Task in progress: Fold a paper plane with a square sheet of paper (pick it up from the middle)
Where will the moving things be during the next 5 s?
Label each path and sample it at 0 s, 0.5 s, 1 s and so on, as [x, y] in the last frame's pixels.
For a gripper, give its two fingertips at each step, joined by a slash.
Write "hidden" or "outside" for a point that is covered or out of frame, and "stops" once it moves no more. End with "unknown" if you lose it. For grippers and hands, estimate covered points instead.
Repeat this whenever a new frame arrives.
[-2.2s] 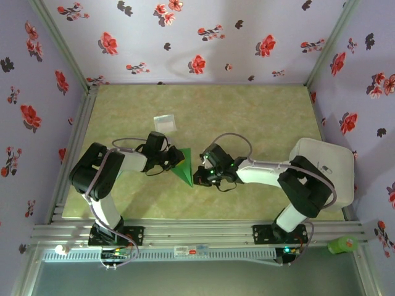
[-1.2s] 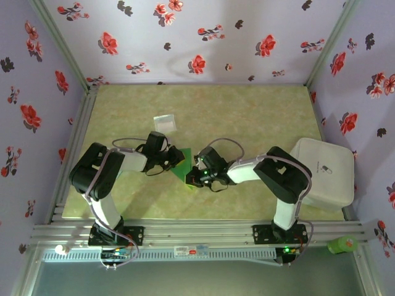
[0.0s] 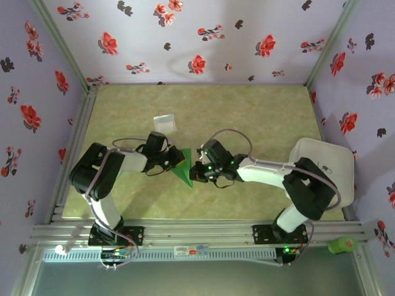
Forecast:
green paper sheet: [182, 165] [182, 165] [182, 165] [183, 166] [184, 169] [185, 171] stops
robot's left gripper: [184, 160]/[185, 159] [184, 160]/[185, 159] [184, 160]/[185, 159] [183, 159]/[186, 157] [191, 165]/[191, 165] [189, 170]/[190, 169] [183, 163]/[184, 162] [173, 155]/[174, 154] [175, 149]/[177, 148] [184, 164]/[185, 163] [183, 164]/[185, 163]

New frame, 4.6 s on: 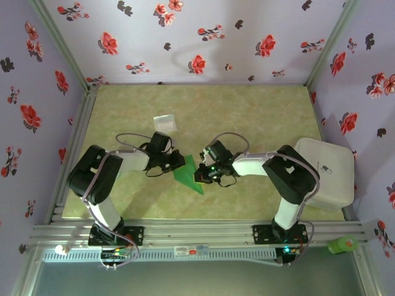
robot's left gripper: [183, 164]/[185, 163] [183, 164]/[185, 163] [184, 164]/[185, 163] [183, 164]/[185, 163] [183, 164]/[184, 163] [183, 163]/[184, 162] [183, 163]/[184, 162] [183, 163]/[184, 162] [183, 163]/[184, 162] [183, 162]/[185, 161] [177, 149]/[182, 146]
robot's right gripper: [195, 181]/[195, 181] [185, 176]/[185, 176] [189, 180]/[190, 180] [198, 189]/[199, 189] [204, 196]/[205, 196] [206, 189]/[212, 192] [203, 187]/[208, 190] [202, 187]/[206, 190] [199, 184]/[203, 187] [201, 185]/[202, 185] [203, 185]/[203, 185]

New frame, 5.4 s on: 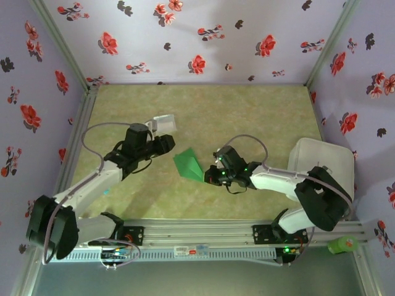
green paper sheet: [189, 166] [200, 157] [211, 147] [218, 142] [210, 151] [202, 161] [202, 164] stops
robot's left gripper: [166, 143]/[173, 140] [155, 148]/[169, 144] [141, 149]/[158, 142] [143, 150]/[158, 142] [141, 153]/[157, 144] [144, 152]/[157, 144] [153, 155]/[162, 149] [157, 155]/[165, 149] [168, 152]/[172, 149] [194, 155]/[195, 154] [195, 161]/[195, 161]
robot's right gripper: [205, 179]/[205, 179] [215, 174]/[215, 174] [228, 160]/[228, 160] [226, 161]/[226, 161] [211, 177]/[212, 176] [198, 186]/[204, 181] [210, 171]/[211, 171] [203, 174]/[204, 174] [201, 174]/[202, 174] [199, 174]/[199, 174] [199, 171]/[201, 173]

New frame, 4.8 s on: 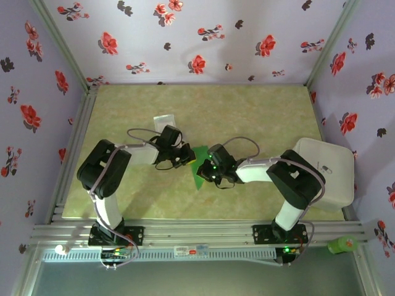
robot's right gripper: [198, 174]/[199, 174] [211, 163]/[215, 165] [211, 163]/[215, 166] [209, 159]/[212, 163] [206, 158]/[209, 160] [207, 159]/[211, 162] stops

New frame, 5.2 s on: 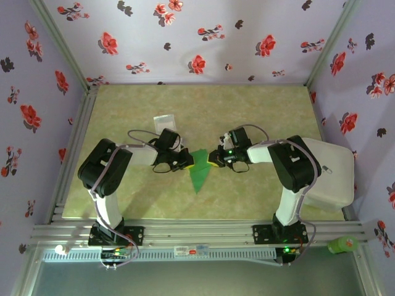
green paper sheet: [200, 168] [204, 163] [205, 162] stops
robot's left gripper: [193, 164]/[194, 164] [190, 153]/[196, 151] [197, 169]/[205, 173] [197, 170]/[206, 176] [196, 170]/[203, 176] [196, 171]/[202, 176] [196, 172]/[201, 176] [197, 172]/[200, 175] stops
robot's right gripper: [208, 161]/[208, 161] [214, 158]/[214, 158] [214, 157]/[214, 157] [213, 156]/[213, 156] [213, 156]/[213, 156] [213, 156]/[213, 156] [213, 156]/[213, 156] [213, 154]/[213, 155] [212, 154]/[213, 155] [221, 154]/[225, 159] [224, 155]/[229, 161]

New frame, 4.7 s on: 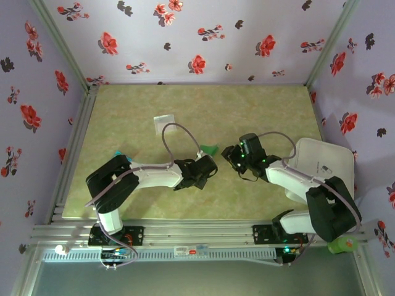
robot's right gripper: [224, 154]/[228, 160] [224, 156]/[229, 162] [221, 160]/[225, 165] [213, 162]/[214, 162] [208, 160]/[209, 160] [205, 158]/[206, 158] [205, 158]/[205, 158] [206, 159]/[206, 160] [210, 157]/[211, 157] [212, 159]/[213, 159] [209, 161]/[209, 161]

